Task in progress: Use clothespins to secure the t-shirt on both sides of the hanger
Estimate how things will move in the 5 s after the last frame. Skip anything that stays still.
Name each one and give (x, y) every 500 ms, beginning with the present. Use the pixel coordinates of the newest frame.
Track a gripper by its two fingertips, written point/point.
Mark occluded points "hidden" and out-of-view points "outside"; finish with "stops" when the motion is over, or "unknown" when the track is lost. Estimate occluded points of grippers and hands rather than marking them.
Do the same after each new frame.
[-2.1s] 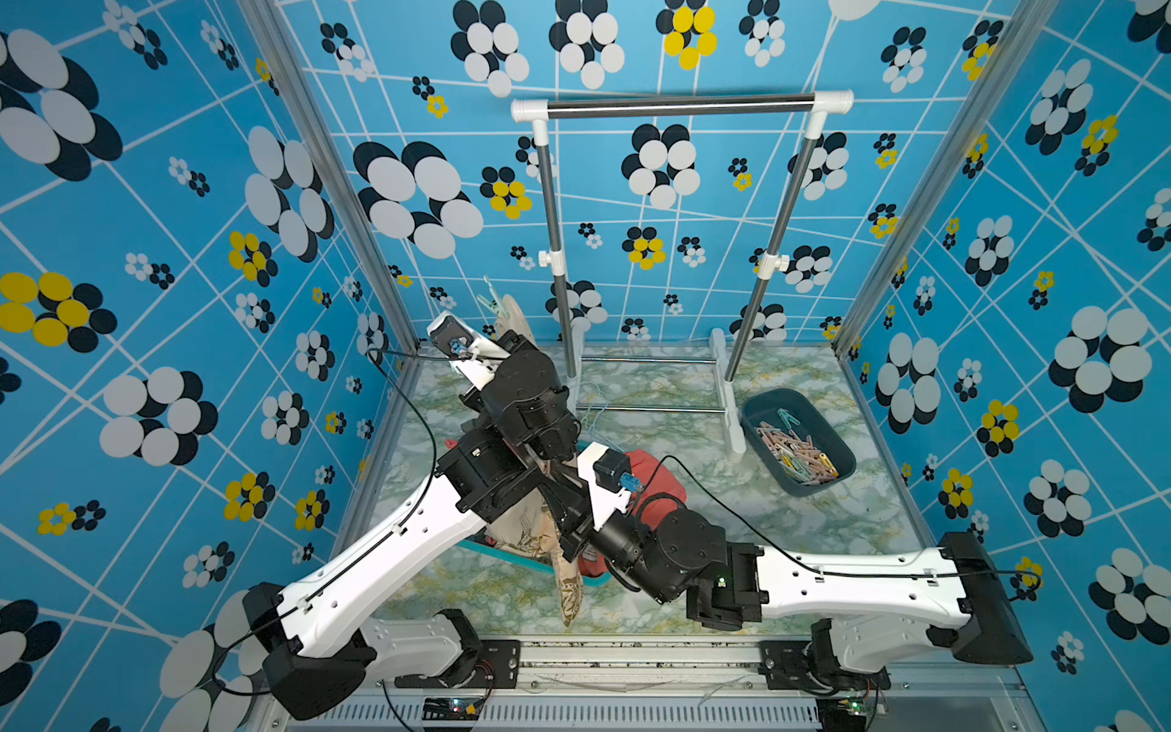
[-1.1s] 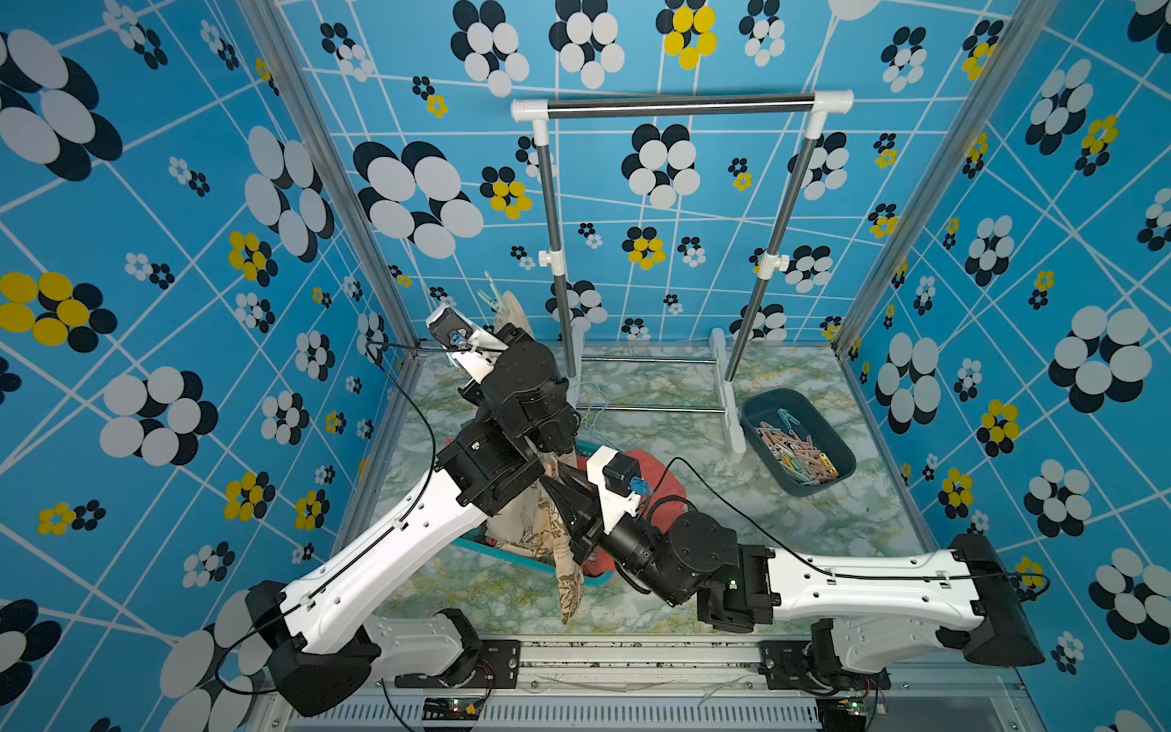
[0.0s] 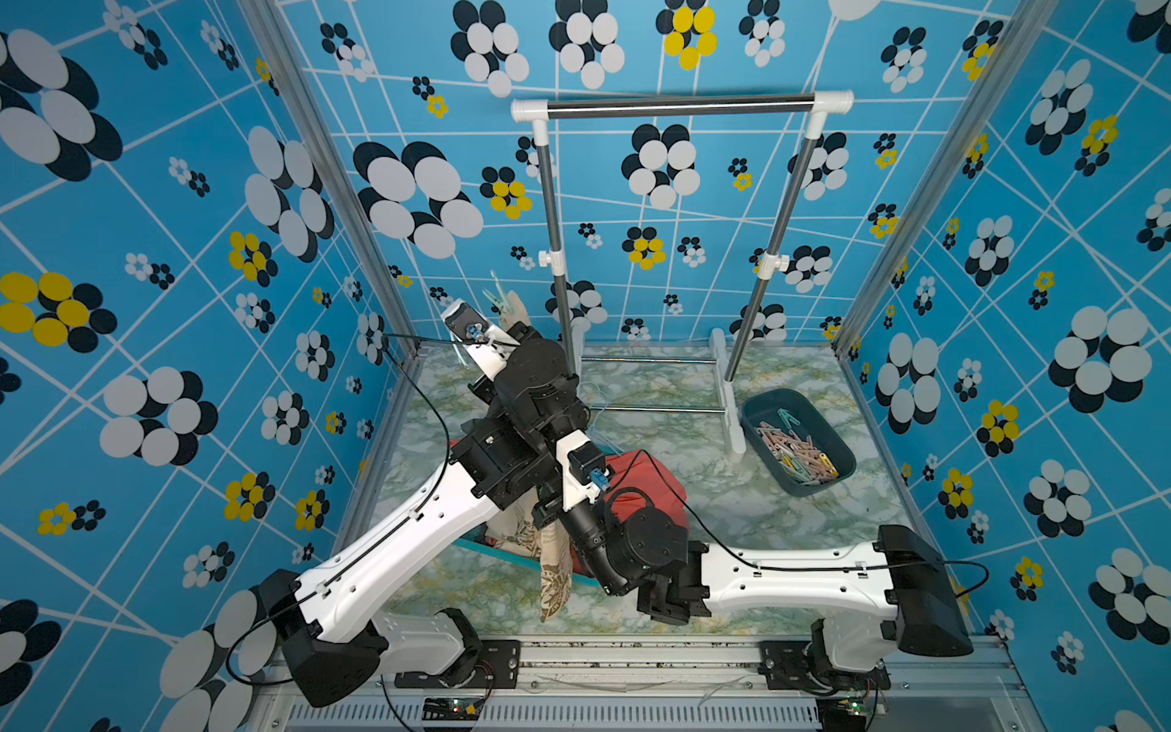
beige printed t-shirt: (529, 472) (531, 466) (531, 462) (534, 458) (535, 473) (529, 498) (526, 512) (533, 517) (541, 516) (549, 514) (552, 514)
mint green hanger: (507, 359) (507, 350) (508, 351) (514, 359) (527, 383) (538, 417) (548, 436) (552, 443) stops
mint green clothespin: (496, 296) (499, 283) (505, 282) (543, 295) (604, 344) (629, 405) (639, 441) hidden hidden hidden (671, 477)
robot's left gripper: (473, 330)/(476, 327) (471, 321)/(474, 318) (464, 317)/(466, 314) (493, 317)/(496, 316) (519, 341)/(523, 341) (545, 387)/(548, 389) (564, 408)/(566, 410) (574, 416)/(576, 419) (580, 416)/(583, 418) (585, 416)/(586, 418) (580, 406)/(589, 418)
robot's right gripper: (529, 437)/(539, 432) (523, 464)/(538, 453) (530, 492)/(557, 465) (571, 504)/(590, 480) (642, 478)/(655, 460) (663, 456)/(677, 432) (620, 468)/(627, 439) (579, 468)/(585, 443) (574, 474)/(576, 457) (560, 463)/(561, 451) (553, 454)/(553, 454)

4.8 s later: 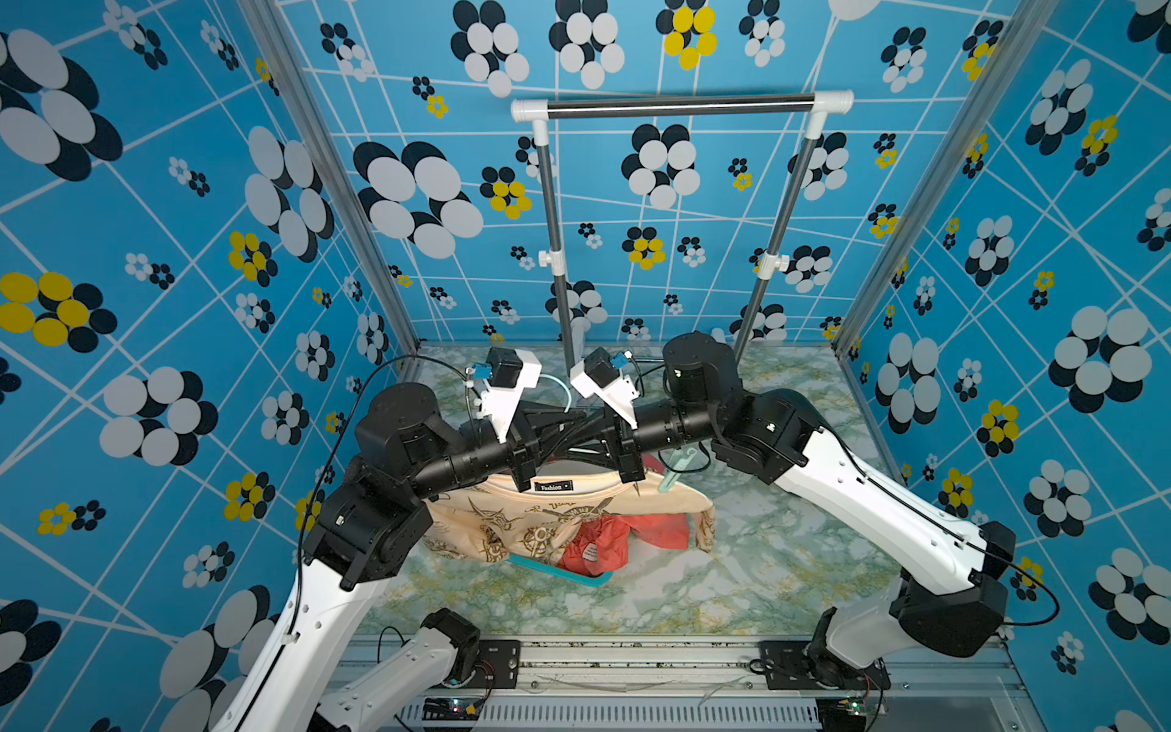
beige printed t-shirt: (554, 512) (549, 516) (576, 509) (628, 503) (630, 512) (633, 520) stops
mint green hanger: (560, 447) (558, 448) (583, 428) (622, 417) (628, 434) (633, 448) stops
mint green clothespin: (671, 476) (671, 478) (698, 465) (747, 443) (754, 449) (761, 454) stops
pink clothespin: hidden hidden hidden (510, 450) (512, 479) (514, 503) stops
robot's left gripper: (584, 414)/(586, 417) (538, 368)/(584, 408) (459, 361)/(522, 386) (487, 407)/(541, 457) (526, 442)/(561, 508) (544, 444)/(573, 511) (552, 445)/(575, 508) (558, 446)/(577, 502) (540, 460)/(559, 504) (545, 476)/(554, 495) (550, 475)/(553, 482)
robot's right gripper: (555, 454)/(555, 453) (555, 456)/(555, 456) (577, 440)/(577, 440) (622, 426)/(622, 425) (631, 452)/(631, 452) stops

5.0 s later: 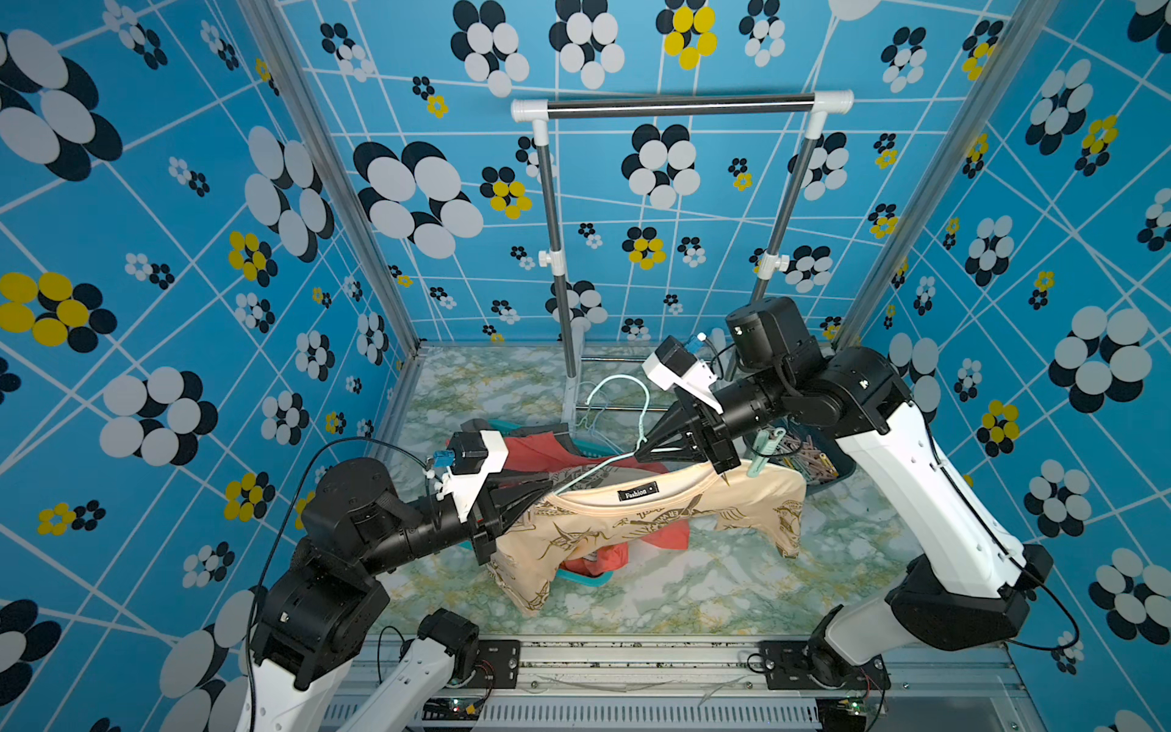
beige printed t-shirt: (639, 520) (639, 519) (639, 518) (634, 514) (629, 511) (631, 504) (629, 498) (622, 505) (616, 501) (604, 496) (614, 494)
mint green hanger: (637, 448) (641, 442) (645, 435) (643, 427) (637, 423) (635, 415) (630, 410) (626, 412) (627, 411) (613, 401) (611, 405)
mint green clothespin: (765, 452) (767, 455) (770, 457) (767, 454) (761, 450) (758, 446) (753, 439) (749, 436) (749, 435) (737, 425) (739, 426)
pink clothespin: (520, 500) (519, 495) (518, 490) (513, 479) (509, 470) (507, 453) (506, 451) (496, 452) (492, 453) stops
robot's left gripper: (550, 475)/(553, 482) (547, 463)/(548, 466) (541, 446)/(543, 448) (530, 435)/(531, 437) (523, 430)/(525, 432) (509, 400)/(510, 401) (503, 397)/(505, 399) (484, 385)/(512, 410) (476, 377)/(518, 408) (447, 379)/(500, 396) (442, 368)/(497, 375)
robot's right gripper: (637, 457)/(637, 457) (641, 455)/(640, 455) (646, 449)/(646, 448) (644, 443)/(644, 442) (639, 435)/(639, 435) (636, 430)/(636, 430) (632, 422)/(632, 422) (628, 425)/(628, 425) (631, 423)/(631, 423) (617, 412)/(617, 412) (617, 414)/(617, 414)

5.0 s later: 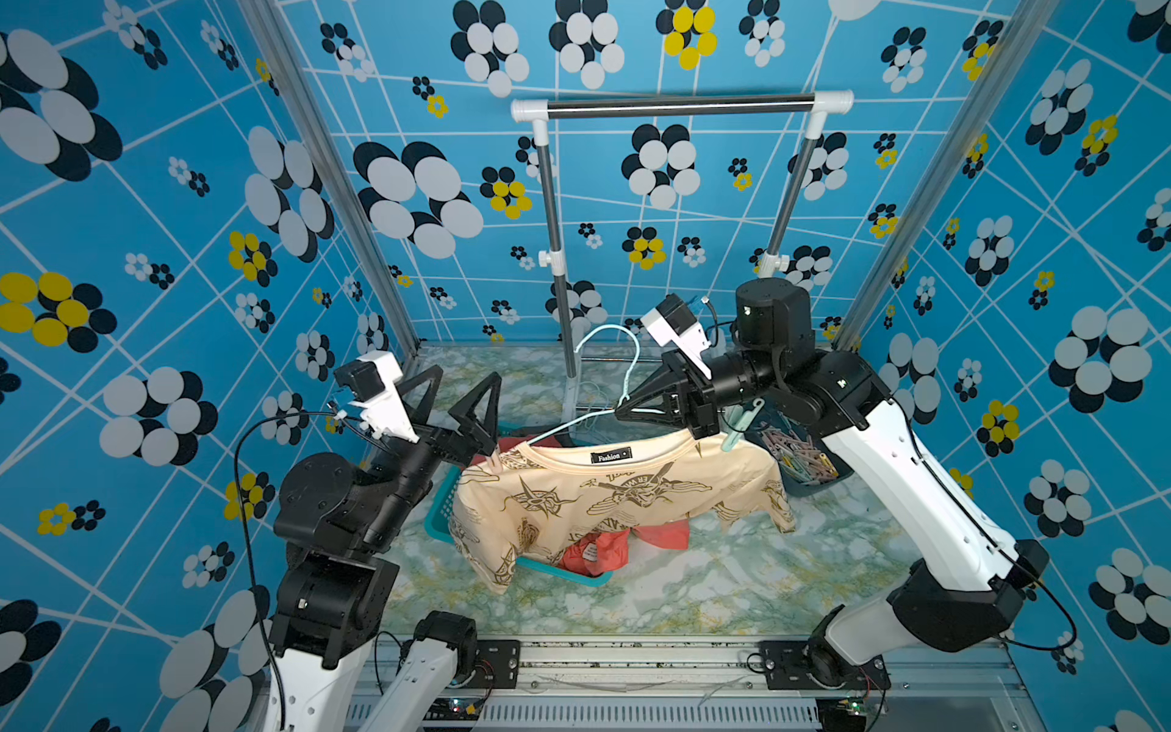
beige printed t-shirt: (613, 494) (627, 491) (636, 501) (635, 484) (631, 479) (628, 477) (626, 476) (625, 473) (626, 469) stops
mint green hanger: (611, 404) (615, 408) (647, 420) (653, 392) (643, 384) (636, 377) (632, 372) (627, 368) (618, 362) (613, 357) (626, 357)
mint green clothespin: (739, 426) (737, 423) (787, 435) (780, 420) (766, 412) (755, 405) (751, 403) (746, 399) (737, 393) stops
pink clothespin: (487, 457) (494, 442) (518, 453) (516, 426) (512, 423) (508, 421) (501, 412) (496, 405) (493, 403) (497, 396) (536, 362)
robot's left gripper: (442, 367)/(498, 374) (474, 372)/(522, 391) (500, 345)/(519, 351) (503, 372)/(510, 374) (505, 369)/(507, 377) (515, 385)/(517, 396) (516, 391)/(519, 394) (514, 389)/(516, 391) (512, 393)/(516, 395) (494, 384)/(517, 390) (449, 378)/(476, 378)
robot's right gripper: (617, 414)/(617, 414) (618, 416)/(618, 415) (654, 430)/(654, 430) (658, 403)/(657, 402) (642, 394)/(642, 394) (635, 387)/(634, 387) (632, 382)/(631, 382) (627, 379)/(627, 379) (615, 366)/(615, 366) (611, 360)/(611, 360) (624, 357)/(625, 357)

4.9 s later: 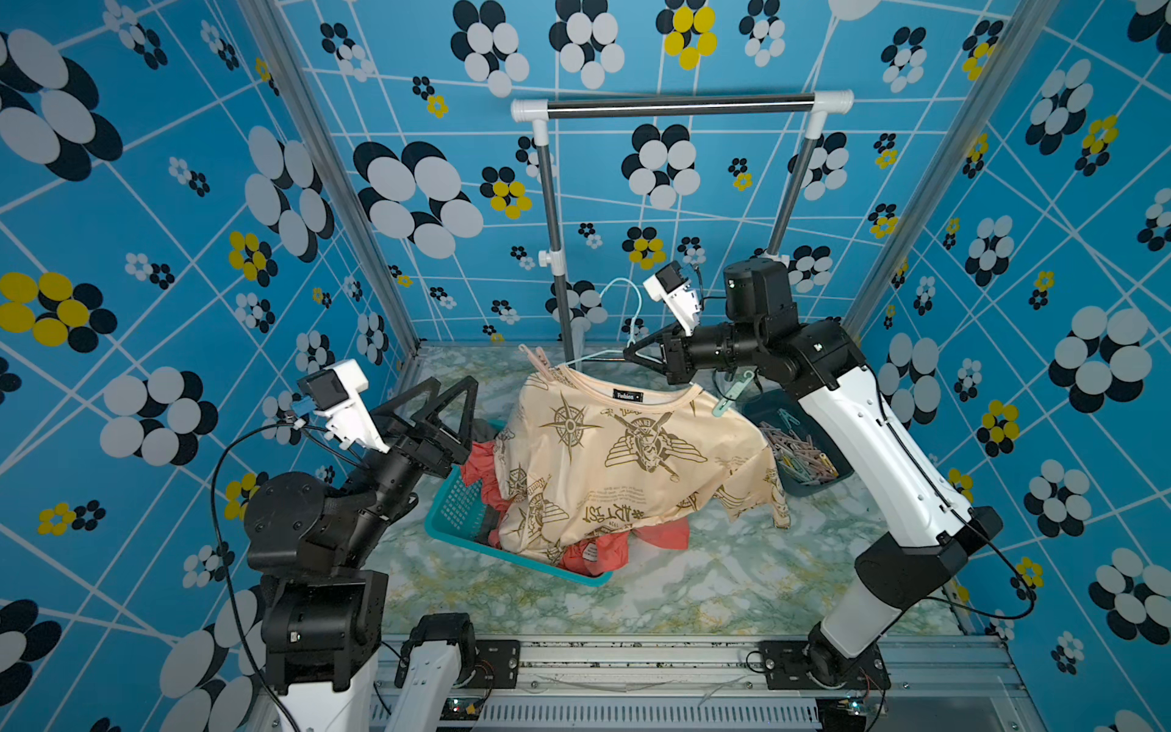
beige printed t-shirt: (624, 461) (623, 474) (620, 487) (621, 490) (622, 490) (621, 491) (624, 490) (626, 481) (615, 472) (604, 472) (600, 473)
mint green hanger: (628, 355) (620, 369) (616, 385) (622, 391) (626, 393) (624, 398) (623, 398) (622, 388) (608, 375) (587, 377) (594, 373)
mint green clothespin: (732, 392) (714, 411) (703, 430) (708, 440) (714, 443) (714, 446) (714, 448) hidden (731, 394) (715, 401) (713, 410)
robot's left gripper: (438, 379)/(474, 378) (546, 375)/(575, 380) (573, 369)/(607, 380) (582, 374)/(612, 385) (614, 368)/(638, 379) (607, 349)/(637, 361) (631, 354)/(634, 355) (634, 355)/(637, 356) (620, 328)/(623, 330) (603, 338)/(605, 340) (595, 337)/(597, 339)
robot's right gripper: (625, 355)/(625, 355) (605, 370)/(605, 370) (599, 390)/(599, 390) (613, 394)/(613, 394) (624, 383)/(624, 383) (617, 396)/(618, 395) (614, 398)/(614, 398) (680, 406)/(704, 388) (737, 439)/(762, 419) (732, 438)/(754, 418) (687, 440)/(688, 439)

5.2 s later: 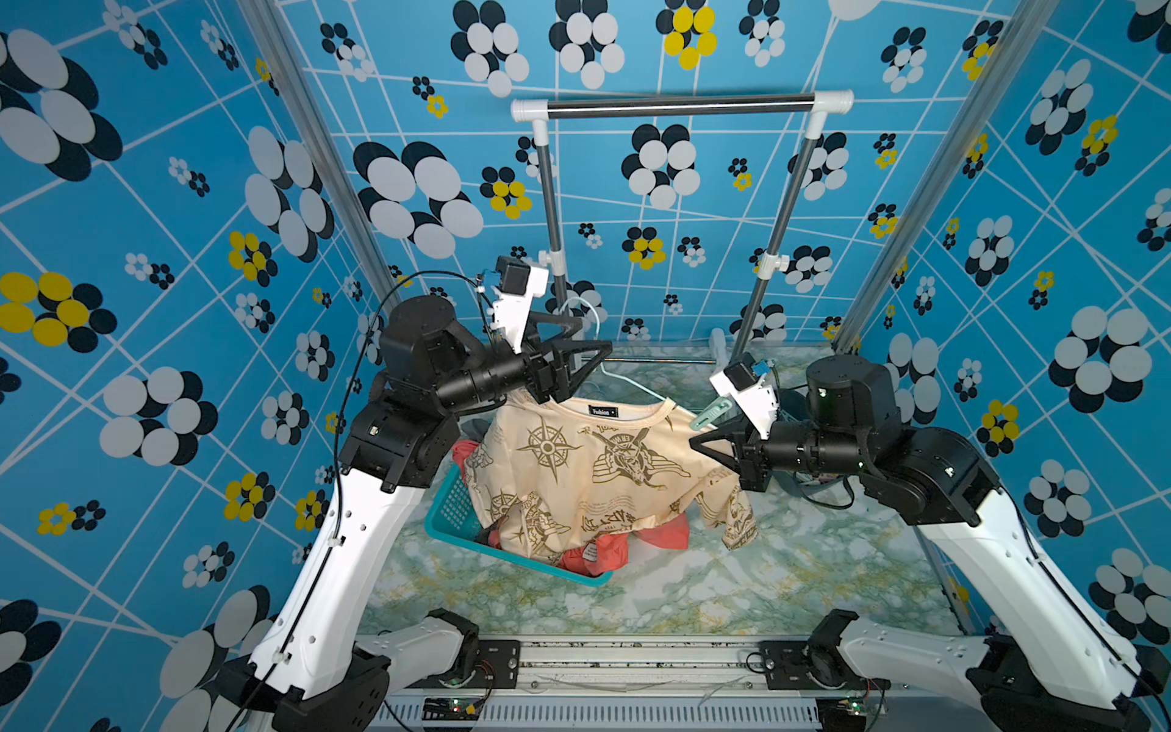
beige printed t-shirt: (598, 474) (640, 448) (664, 395) (679, 356) (708, 326) (739, 317) (706, 306) (717, 309) stops
mint green hanger: (597, 371) (666, 335) (710, 256) (733, 193) (779, 161) (761, 176) (737, 179) stops
mint green clothespin: (712, 414) (743, 377) (776, 320) (797, 262) (832, 231) (805, 232) (792, 249) (774, 253) (781, 251) (794, 248) (800, 247)
pink clothespin: hidden (606, 340) (648, 251) (674, 193) (717, 152) (706, 159) (675, 163) (701, 159) (694, 160) (684, 162) (681, 163)
robot's left gripper: (581, 322)/(609, 345) (519, 366)/(565, 375) (529, 427)/(574, 434) (523, 431)/(568, 438) (527, 429)/(570, 435) (527, 430)/(570, 436) (529, 432)/(572, 437) (520, 436)/(564, 437) (474, 450)/(516, 438) (482, 457)/(499, 450) (517, 460)/(533, 455)
robot's right gripper: (691, 443)/(691, 442) (731, 408)/(732, 408) (765, 345)/(765, 344) (784, 277)/(784, 277) (813, 258)/(814, 258) (777, 261)/(778, 261) (750, 288)/(776, 289) (777, 356)/(808, 357) (705, 438)/(723, 431) (660, 491)/(676, 481) (656, 483)/(670, 478)

